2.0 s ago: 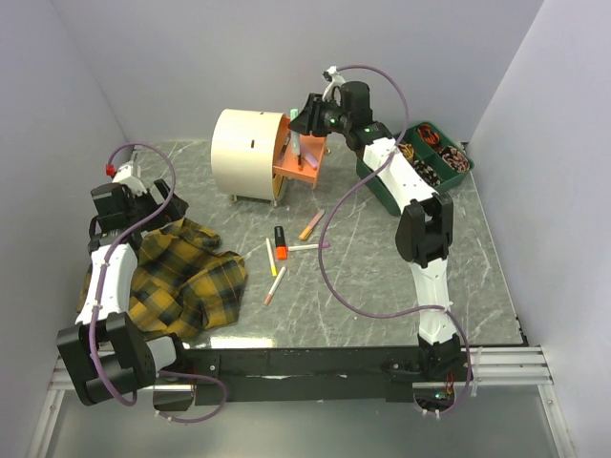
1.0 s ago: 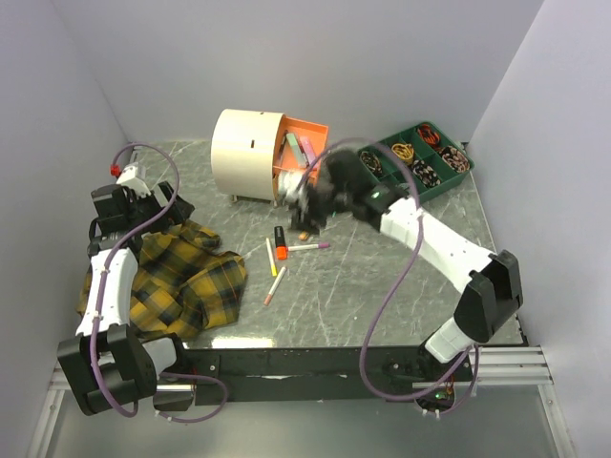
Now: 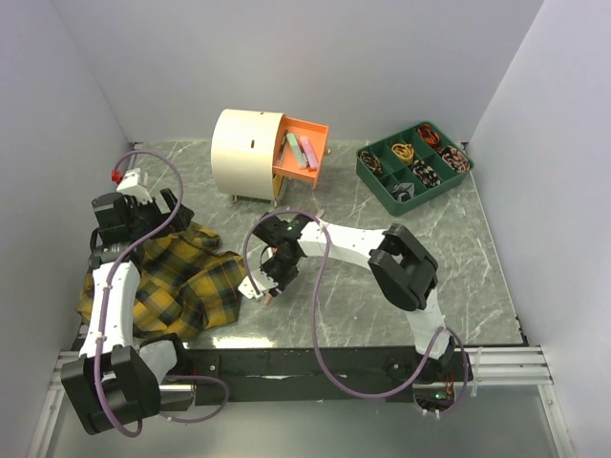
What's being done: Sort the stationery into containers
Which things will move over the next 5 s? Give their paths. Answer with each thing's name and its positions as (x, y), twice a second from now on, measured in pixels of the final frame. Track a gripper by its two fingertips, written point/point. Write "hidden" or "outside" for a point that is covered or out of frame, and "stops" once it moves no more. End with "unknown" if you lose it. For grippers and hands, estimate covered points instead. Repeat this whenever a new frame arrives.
white pen with peach cap: (275, 285) (272, 284) (265, 194) (287, 115) (295, 125) (300, 151) (306, 155) stops
robot's right gripper: (278, 288)/(272, 283) (274, 287)/(274, 287) (250, 216)/(250, 216) (285, 112)/(285, 112) (297, 122)/(298, 122) (287, 131)/(300, 129) (253, 234)/(260, 224) (266, 251)/(278, 245) (266, 250)/(277, 245) (262, 254)/(273, 249) (267, 251)/(269, 250)

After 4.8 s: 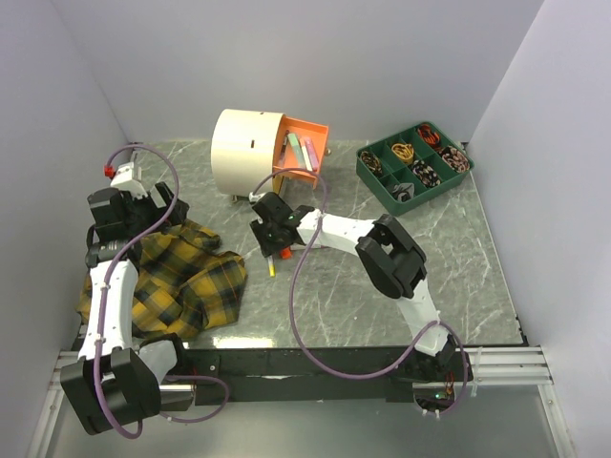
white pen with yellow cap: (270, 257) (266, 261) (272, 190) (287, 133) (292, 139) (292, 154) stops
black and orange highlighter: (281, 242) (281, 242) (281, 242) (281, 242) (281, 242) (281, 242) (281, 242) (280, 242) (273, 239) (257, 208) (285, 134)
robot's right gripper: (264, 254)/(273, 249) (262, 257)/(262, 257) (264, 169)/(264, 169) (284, 116)/(284, 116) (282, 126)/(295, 124) (260, 232)/(266, 216) (262, 249)/(279, 236) (268, 247)/(285, 236) (275, 243)/(275, 243) (257, 212)/(257, 212) (288, 116)/(288, 116)

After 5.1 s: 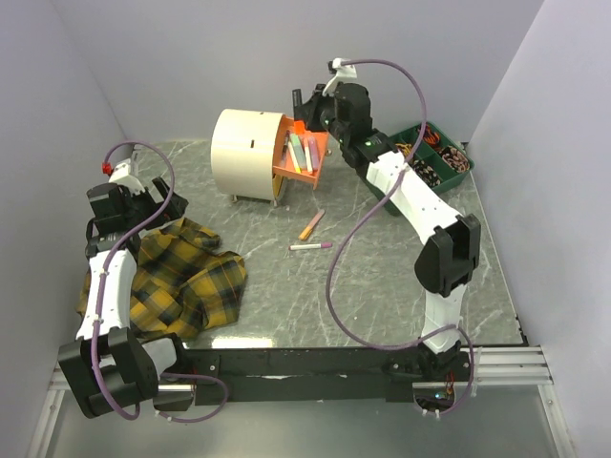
black and orange highlighter: (298, 111) (305, 148) stops
white pen with magenta cap: (310, 246) (310, 246) (310, 246) (310, 246) (310, 246) (310, 246) (310, 246) (305, 254) (276, 171) (282, 129) (288, 145)
robot's right gripper: (300, 109)/(300, 109) (295, 122)/(306, 123) (276, 202)/(280, 188) (292, 264)/(288, 250) (293, 260)/(290, 249) (294, 250)/(292, 240) (296, 252)/(295, 245) (293, 258)/(293, 258) (256, 161)/(256, 161) (278, 105)/(278, 105) (280, 113)/(295, 108)

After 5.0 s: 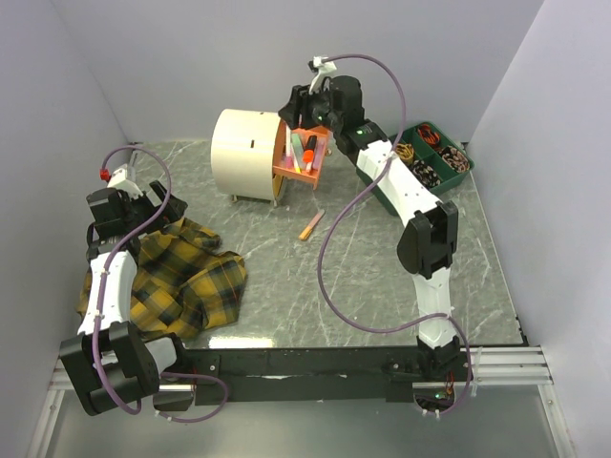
peach highlighter with orange cap: (311, 225) (311, 225) hidden hidden hidden hidden (265, 199) (278, 168) (293, 136) stops
robot's left gripper: (159, 214)/(185, 203) (159, 215)/(185, 203) (159, 215)/(185, 204) (158, 216)/(184, 205) (157, 216)/(183, 205) (157, 216)/(183, 205) (159, 216)/(184, 204) (160, 198)/(184, 186) (159, 193)/(181, 182) (159, 182)/(180, 172) (158, 160)/(177, 151)
robot's right gripper: (280, 113)/(295, 108) (280, 164)/(290, 149) (303, 242)/(292, 228) (311, 246)/(298, 236) (311, 241)/(300, 231) (310, 233)/(308, 232) (275, 228)/(273, 224) (280, 138)/(282, 135) (288, 120)/(291, 119) (287, 115)/(299, 113) (336, 108)/(336, 108)

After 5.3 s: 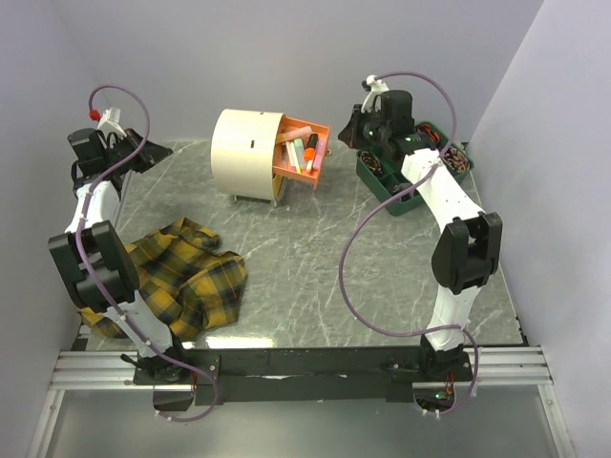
black and orange highlighter: (310, 148) (310, 148) (287, 141) hidden hidden hidden hidden hidden hidden hidden hidden
pink highlighter: (319, 155) (319, 155) (293, 149) hidden hidden hidden hidden hidden hidden hidden hidden
orange drawer: (301, 150) (301, 150) (277, 145) (263, 142) (255, 140) (250, 139) (250, 139) (250, 139) (245, 135) (237, 129) (227, 130)
cream rounded drawer cabinet: (248, 156) (248, 156) (246, 155) (244, 154) (243, 154) (242, 154) (242, 154) (242, 154) (238, 148) (233, 141) (229, 141)
robot's left gripper: (171, 151)/(172, 150) (180, 151)/(182, 150) (182, 159)/(185, 157) (181, 158)/(185, 156) (181, 160)/(185, 158) (182, 160)/(182, 160) (212, 171)/(212, 171) (216, 181)/(216, 181) (201, 164)/(201, 164) (195, 152)/(195, 152) (192, 154)/(192, 154)
robot's right gripper: (340, 136)/(340, 136) (333, 144)/(333, 144) (306, 140)/(306, 140) (283, 139)/(283, 139) (271, 143)/(271, 143) (295, 132)/(295, 132) (293, 114)/(306, 112) (286, 107)/(302, 104) (276, 111)/(292, 109) (280, 136)/(292, 134) (269, 145)/(279, 142)

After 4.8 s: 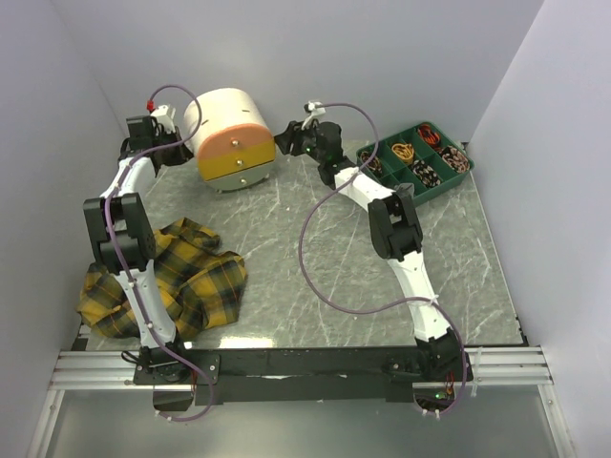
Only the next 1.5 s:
robot's left gripper: (194, 155)/(194, 155) (189, 154)/(189, 154) (135, 158)/(154, 152) (137, 182)/(170, 173)
robot's right gripper: (272, 139)/(282, 137) (268, 149)/(278, 146) (269, 165)/(288, 157) (314, 170)/(342, 163)

